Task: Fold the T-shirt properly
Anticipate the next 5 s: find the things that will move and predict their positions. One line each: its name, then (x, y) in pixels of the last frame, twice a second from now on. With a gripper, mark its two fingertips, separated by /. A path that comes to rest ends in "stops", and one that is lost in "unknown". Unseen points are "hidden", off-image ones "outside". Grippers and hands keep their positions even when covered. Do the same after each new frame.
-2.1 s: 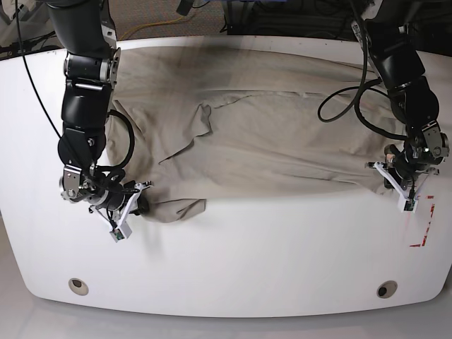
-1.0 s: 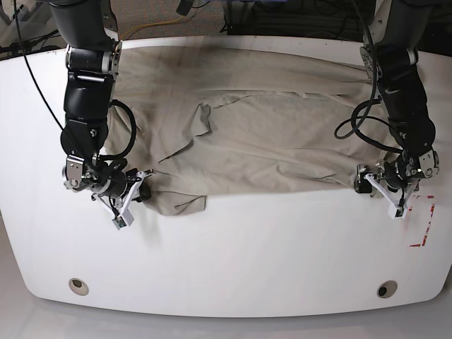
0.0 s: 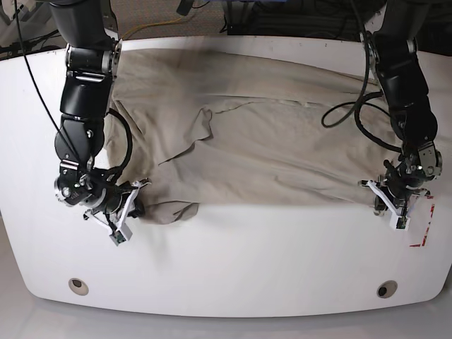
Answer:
beige T-shirt: (247, 131) (238, 131) (232, 120) (230, 106) stops
robot's left gripper: (382, 211)/(382, 211) (374, 199)/(373, 199) (373, 163)/(372, 162) (378, 129)/(377, 129) (396, 134)/(372, 118) (388, 139)/(366, 124) (387, 125)/(366, 112) (386, 125)/(365, 112) (385, 125)/(364, 112) (385, 125)/(364, 112) (379, 126)/(358, 112)
robot's right gripper: (141, 211)/(140, 212) (108, 214)/(107, 214) (101, 157)/(101, 157) (120, 105)/(119, 105) (120, 103)/(105, 106) (115, 139)/(100, 142) (125, 159)/(110, 159) (137, 162)/(119, 163) (150, 162)/(136, 162) (144, 156)/(143, 156) (125, 166)/(125, 166)

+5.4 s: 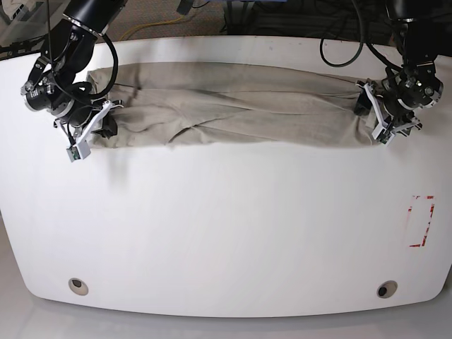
beige T-shirt: (231, 107) (231, 107) (231, 107) (231, 104) (240, 105) (240, 105) (240, 107) (247, 105) (247, 105) (243, 105) (243, 105)
robot's left gripper: (378, 123)/(358, 110) (377, 123)/(357, 110) (376, 123)/(356, 110) (373, 125)/(352, 112) (400, 152)/(371, 139) (384, 138)/(357, 122) (416, 136)/(389, 124) outside/(427, 128) (451, 144)/(424, 137) (433, 129)/(409, 122) (419, 147)/(393, 138)
robot's right gripper: (114, 133)/(113, 133) (97, 127)/(87, 127) (114, 129)/(96, 133) (144, 116)/(129, 118) (146, 119)/(131, 121) (146, 119)/(132, 121) stops

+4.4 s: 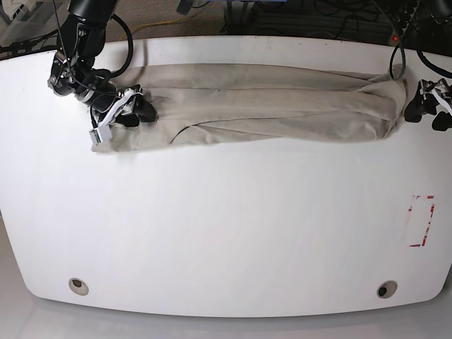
beige T-shirt: (243, 105) (243, 105) (243, 105) (243, 105) (243, 105) (243, 105) (243, 105) (246, 110) (226, 110) (210, 109) (203, 109)
robot's left gripper: (435, 131)/(410, 124) (420, 139)/(395, 131) (403, 164)/(375, 151) (417, 142)/(389, 132) (418, 111)/(396, 110) (406, 110)/(385, 109) (398, 113)/(382, 113) (395, 122)/(393, 122) (345, 133)/(343, 131) (273, 124)/(271, 122) (250, 121)/(246, 115)

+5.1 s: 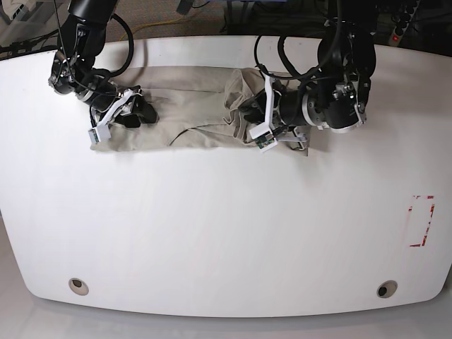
beige T-shirt: (202, 109) (202, 109) (202, 109) (203, 111) (204, 110) (205, 110) (205, 110) (205, 110) (210, 111) stops
robot's left gripper: (246, 121)/(242, 115) (247, 144)/(230, 117) (281, 133)/(268, 110) (235, 146)/(227, 121) (201, 169)/(193, 140) (276, 157)/(269, 138) (238, 125)/(237, 120) (206, 147)/(205, 142) (250, 163)/(248, 159) (299, 154)/(296, 150) (294, 149)/(291, 145)
robot's right gripper: (150, 119)/(137, 120) (151, 119)/(137, 120) (150, 121)/(137, 123) (153, 122)/(139, 123) (156, 122)/(143, 123) (157, 123)/(143, 124) (157, 122)/(143, 123) (157, 122)/(143, 123) (157, 125)/(143, 126) (157, 129)/(143, 130) (157, 129)/(143, 130)

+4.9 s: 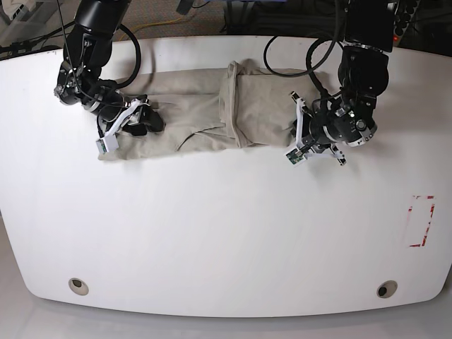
beige T-shirt: (213, 110) (209, 110) (204, 112) (199, 113) (198, 114) (173, 129) (176, 141) (189, 143) stops
robot's left gripper: (295, 142)/(292, 138) (301, 151)/(298, 147) (305, 117)/(302, 114) (301, 119)/(299, 116) (303, 122)/(301, 119) (272, 136)/(270, 133) (242, 141)/(240, 138) (241, 142)/(238, 139) (240, 141)/(238, 138) (236, 140)/(234, 137) (247, 159)/(244, 157)
robot's right gripper: (157, 128)/(143, 130) (151, 129)/(136, 132) (96, 149)/(74, 145) (110, 124)/(91, 118) (123, 124)/(120, 123) (102, 138)/(99, 138) (127, 161)/(124, 162) (176, 162)/(173, 163) (190, 163)/(188, 164) (224, 156)/(200, 168) (209, 162)/(182, 179)

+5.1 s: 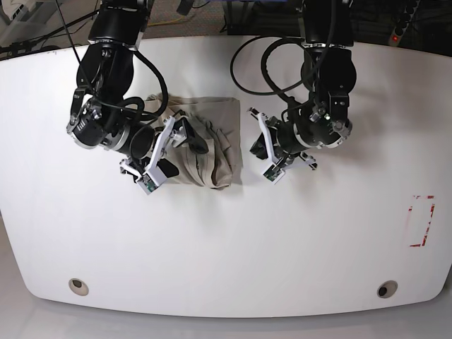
beige T-shirt: (187, 142) (187, 142) (187, 142) (186, 140) (192, 139) (195, 138) (194, 138) (198, 141) (212, 145) (228, 148) (238, 148)
robot's left gripper: (254, 159)/(251, 157) (291, 138)/(288, 136) (293, 133)/(290, 130) (293, 133)/(290, 131) (292, 147)/(289, 144) (259, 166)/(256, 162) (215, 135)/(213, 132) (226, 140)/(224, 137) (270, 184)/(268, 180) (243, 157)/(240, 153) (243, 130)/(241, 126)
robot's right gripper: (204, 154)/(179, 172) (218, 121)/(195, 143) (212, 130)/(210, 133) (229, 128)/(227, 130) (250, 103)/(236, 118) (205, 158)/(181, 176) (172, 174)/(160, 180) (160, 170)/(148, 174) (155, 181)/(141, 189) (182, 165)/(170, 174) (192, 143)/(181, 151)

